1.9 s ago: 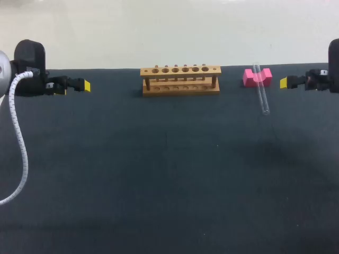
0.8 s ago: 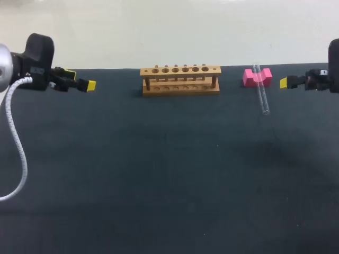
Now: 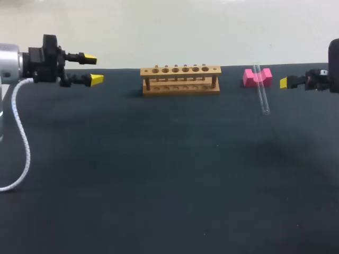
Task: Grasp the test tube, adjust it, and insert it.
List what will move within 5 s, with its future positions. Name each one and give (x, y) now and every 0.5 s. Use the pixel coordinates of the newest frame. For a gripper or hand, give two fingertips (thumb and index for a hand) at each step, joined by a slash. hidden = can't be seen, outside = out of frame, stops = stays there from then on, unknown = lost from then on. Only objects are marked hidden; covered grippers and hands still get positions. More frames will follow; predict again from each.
left gripper: (103, 78)/(97, 61) (115, 81)/(110, 64) (118, 83)/(112, 66) stops
right gripper: (281, 84)/(305, 85) (281, 84)/(305, 85) (281, 84)/(305, 85) (275, 81)/(298, 83) (262, 82)/(287, 83) (250, 84)/(276, 84) (245, 86)/(271, 85) (246, 87)/(272, 86) (246, 88)/(271, 86) (250, 88)/(270, 87) (256, 88)/(268, 87)

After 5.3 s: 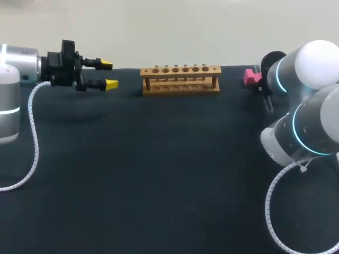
clear glass test tube: (263, 88) (258, 85) (256, 87) (251, 83) (246, 80) (236, 78) (206, 81) (193, 83) (190, 80) (190, 80) (190, 85)
right gripper: (261, 88)/(266, 87) (256, 85)/(262, 84) (253, 86)/(259, 86) (248, 83)/(254, 82) (243, 79)/(249, 79) (232, 77)/(239, 77) (203, 81)/(209, 81) (190, 82)/(196, 82) (187, 80)/(193, 80) (187, 79)/(193, 79) (187, 84)/(193, 84)

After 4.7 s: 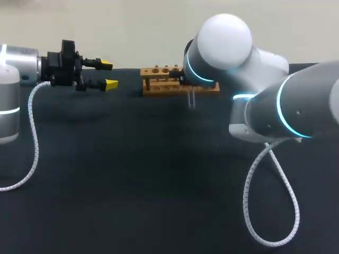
clear glass test tube: (190, 80) (190, 88) (189, 88) (189, 85) (195, 79) (205, 75) (207, 74) stops
right gripper: (187, 80)/(193, 80) (186, 86)/(193, 86) (186, 86)/(192, 86) (186, 84)/(193, 84) (192, 77)/(198, 77) (201, 74)/(208, 74) (204, 73)/(211, 74) stops
human hand: outside outside outside outside outside outside outside outside (235, 54)/(216, 42) (252, 63)/(233, 51) (291, 71)/(273, 61)

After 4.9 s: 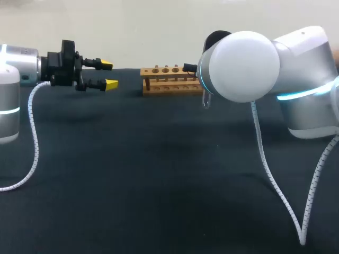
clear glass test tube: (209, 74) (202, 77) (191, 78) (188, 79) (189, 79) (188, 83) (188, 87) (188, 88) (188, 84) (195, 78) (200, 72)
right gripper: (206, 73)/(212, 74) (199, 77)/(206, 77) (188, 78)/(194, 78) (185, 79)/(191, 78) (185, 78)/(192, 78) (185, 82)/(191, 82) (185, 86)/(191, 86) (184, 86)/(191, 86) (185, 82)/(191, 83) (192, 76)/(198, 77) (197, 71)/(203, 72)

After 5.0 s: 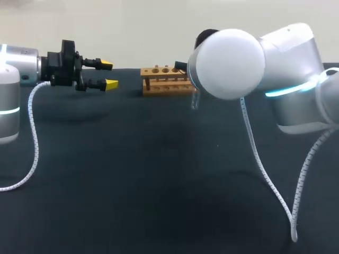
clear glass test tube: (200, 72) (203, 71) (204, 71) (204, 72) (203, 72) (202, 73) (195, 76) (189, 80) (188, 84) (188, 88) (186, 91)
right gripper: (197, 71)/(203, 72) (200, 71)/(206, 72) (200, 71)/(207, 72) (200, 71)/(207, 72) (200, 72)/(207, 72) (199, 72)/(206, 73) (192, 75)/(198, 75) (185, 79)/(192, 79) (185, 83)/(191, 83) (184, 87)/(191, 87) (183, 90)/(189, 89)

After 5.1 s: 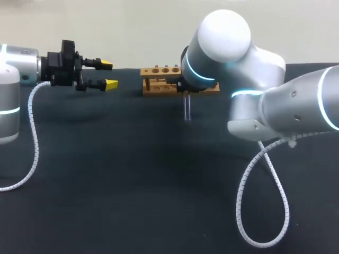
clear glass test tube: (186, 92) (187, 91) (190, 80) (196, 72) (201, 67) (204, 64) (202, 52) (197, 37) (195, 32) (197, 34) (199, 36)
right gripper: (183, 91)/(189, 90) (184, 89)/(190, 89) (186, 79)/(193, 80) (193, 71)/(199, 72) (198, 66)/(205, 67) (201, 63)/(208, 64) (199, 50)/(206, 51) (193, 34)/(200, 35) (192, 29)/(199, 30) (194, 30)/(201, 31) (196, 32)/(203, 33)

